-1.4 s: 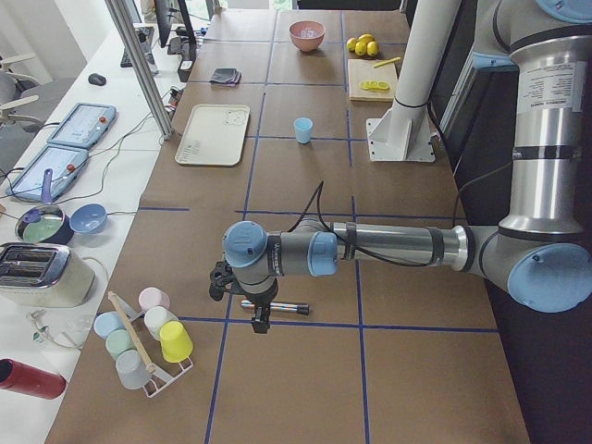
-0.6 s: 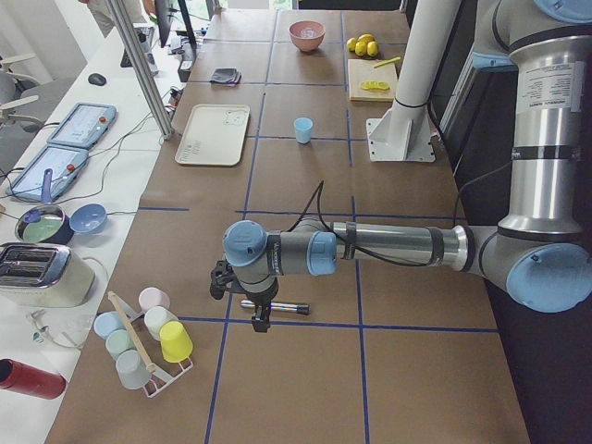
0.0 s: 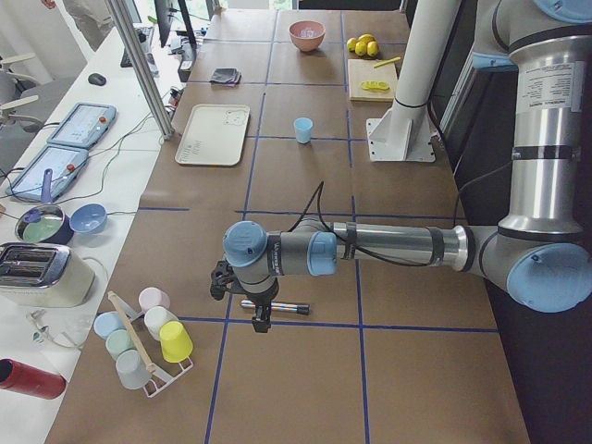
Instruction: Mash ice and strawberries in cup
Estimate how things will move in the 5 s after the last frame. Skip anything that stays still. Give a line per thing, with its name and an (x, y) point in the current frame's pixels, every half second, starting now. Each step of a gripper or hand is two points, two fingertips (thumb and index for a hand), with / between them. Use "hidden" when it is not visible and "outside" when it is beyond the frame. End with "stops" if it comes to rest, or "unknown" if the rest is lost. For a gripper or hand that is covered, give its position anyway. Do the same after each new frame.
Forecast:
clear ice cube: (304, 35) (304, 35) (304, 35) (304, 35) (304, 35) (304, 35) (304, 35) (304, 35) (303, 35) (299, 33) (290, 27)
hand on the left: (54, 6)/(50, 9) outside outside outside outside outside outside outside outside (31, 52)/(34, 59) (16, 60)/(17, 67)
hand on the right: outside outside outside (68, 17)/(72, 24) (43, 18)/(47, 24) (18, 18)/(21, 24) (3, 21)/(6, 27) (5, 28)/(10, 34) (44, 26)/(48, 32) (70, 21)/(74, 28) (68, 25)/(72, 33)
robot's right gripper: (301, 5)/outside (300, 6)/outside (298, 5)/outside (294, 12)/(291, 5) (296, 26)/(292, 17) (300, 32)/(295, 23) (303, 34)/(299, 26) (304, 37)/(300, 29) (304, 37)/(302, 33) (299, 34)/(298, 32) (290, 28)/(289, 26)

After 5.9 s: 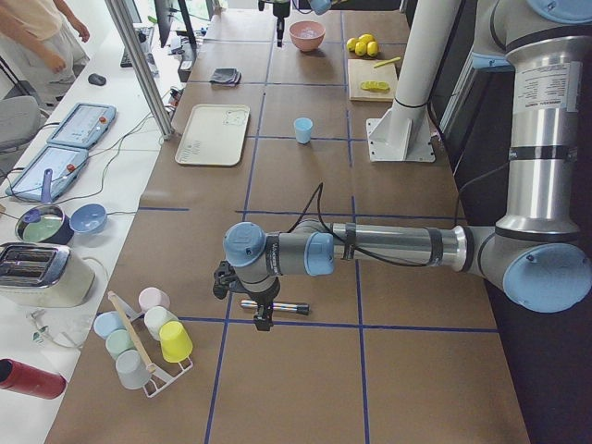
clear ice cube: (279, 46) (287, 81) (293, 108) (296, 114) (298, 121) hidden hidden hidden hidden hidden hidden
hand on the left: (65, 65)/(60, 71) (71, 58)/(67, 65) (77, 53)/(73, 60) (83, 54)/(79, 61) (88, 55)/(86, 62) (90, 56)/(86, 62) (89, 58)/(85, 65) (86, 62)/(84, 70) (83, 67)/(83, 75) stops
hand on the right: (79, 35)/(84, 42) outside outside outside (90, 56)/(94, 60) (89, 56)/(94, 61) (89, 54)/(95, 58) (89, 46)/(98, 51) (90, 39)/(101, 44) outside outside
robot's right gripper: (279, 48)/(279, 46) (286, 84)/(286, 82) (293, 115)/(293, 112) (297, 123)/(298, 120) (298, 123)/(298, 120) (297, 126)/(299, 114) (299, 124)/(300, 110) (298, 104)/(297, 91) (288, 69)/(286, 57) (292, 46)/(287, 36) (303, 28)/(295, 20)

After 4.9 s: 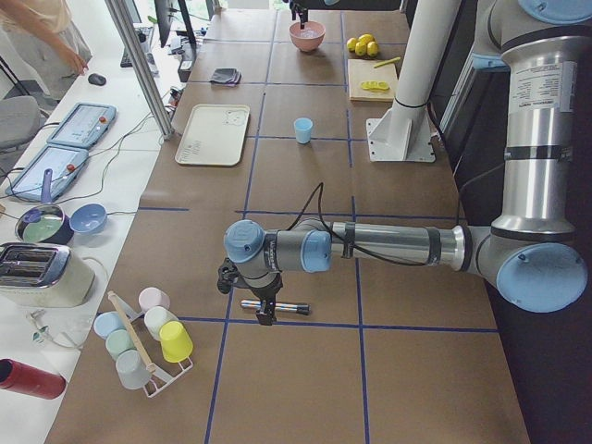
clear ice cube: (309, 34) (309, 34) (309, 34) (309, 34) (309, 34) (309, 34) (309, 34) (307, 32) (305, 30) (297, 25) (296, 48)
robot's right gripper: (301, 30)/(294, 22) (310, 24)/(299, 18) (312, 26)/(299, 21) (314, 30)/(302, 26) (316, 33)/(304, 29) (316, 34)/(304, 31) (313, 34)/(306, 33) (310, 34)/(306, 33) (307, 30)/(304, 29) (297, 25)/(296, 24) (284, 33)/(284, 32)

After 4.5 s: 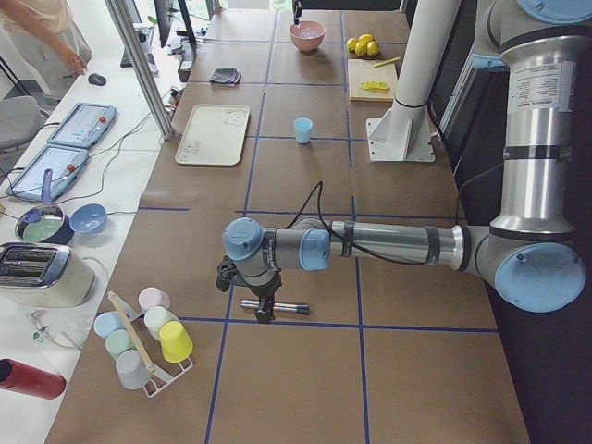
clear ice cube: (297, 25) (296, 48) (295, 72) (293, 95) (301, 112) (303, 119) hidden hidden hidden hidden hidden
hand on the left: (86, 65)/(83, 74) (86, 65)/(83, 74) (87, 65)/(83, 74) (87, 65)/(83, 74) (86, 63)/(83, 73) (87, 61)/(85, 71) (88, 59)/(86, 68) (86, 55)/(84, 64) (84, 51)/(80, 58) (77, 59)/(73, 67) (72, 66)/(68, 73)
robot's left gripper: (272, 318)/(279, 287) (270, 315)/(278, 285) (267, 312)/(275, 282) (262, 310)/(271, 279) (257, 312)/(266, 281) (258, 315)/(267, 284) stops
robot's right gripper: (297, 25)/(296, 24) (284, 33)/(284, 32) (284, 70)/(284, 68) (291, 96)/(291, 94) (301, 112)/(301, 109) (301, 122)/(301, 119) (303, 125)/(303, 117) (298, 121)/(299, 108) (275, 88)/(274, 76) (268, 51)/(264, 42) (283, 30)/(277, 23)

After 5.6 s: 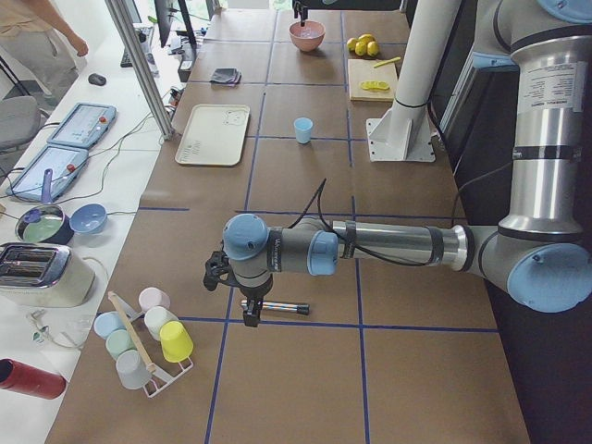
clear ice cube: (311, 32) (311, 32) (311, 32) (311, 32) (310, 32) (301, 28) (289, 23) (279, 31) (279, 60) (284, 93) (297, 115)
robot's right gripper: (302, 27)/(296, 20) (309, 27)/(304, 19) (310, 29)/(305, 21) (311, 32)/(307, 25) (311, 32)/(308, 29) (308, 29)/(306, 26) (295, 21)/(293, 18) (278, 30)/(277, 28) (274, 58)/(275, 55) (283, 93)/(284, 89) (295, 117)/(296, 113)

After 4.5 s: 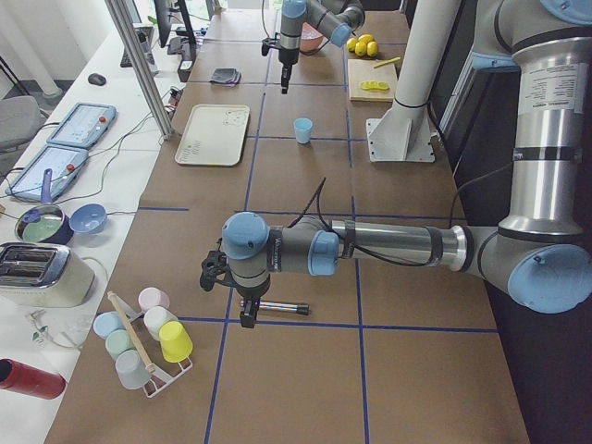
clear ice cube: (284, 93) (297, 116) (301, 121) (302, 123) hidden hidden hidden hidden hidden hidden hidden
robot's left gripper: (253, 320)/(261, 287) (254, 321)/(261, 288) (254, 321)/(262, 287) (253, 320)/(261, 287) (254, 319)/(262, 286) (249, 325)/(258, 293) (236, 319)/(248, 288) (223, 308)/(235, 277) (223, 300)/(233, 270) (236, 277)/(247, 250) (266, 269)/(272, 243)
robot's right gripper: (283, 93)/(284, 89) (295, 117)/(296, 113) (301, 122)/(302, 116) (300, 123)/(303, 110) (279, 104)/(281, 90) (258, 51)/(256, 41) (272, 14)/(268, 5) (299, 2)/outside stops

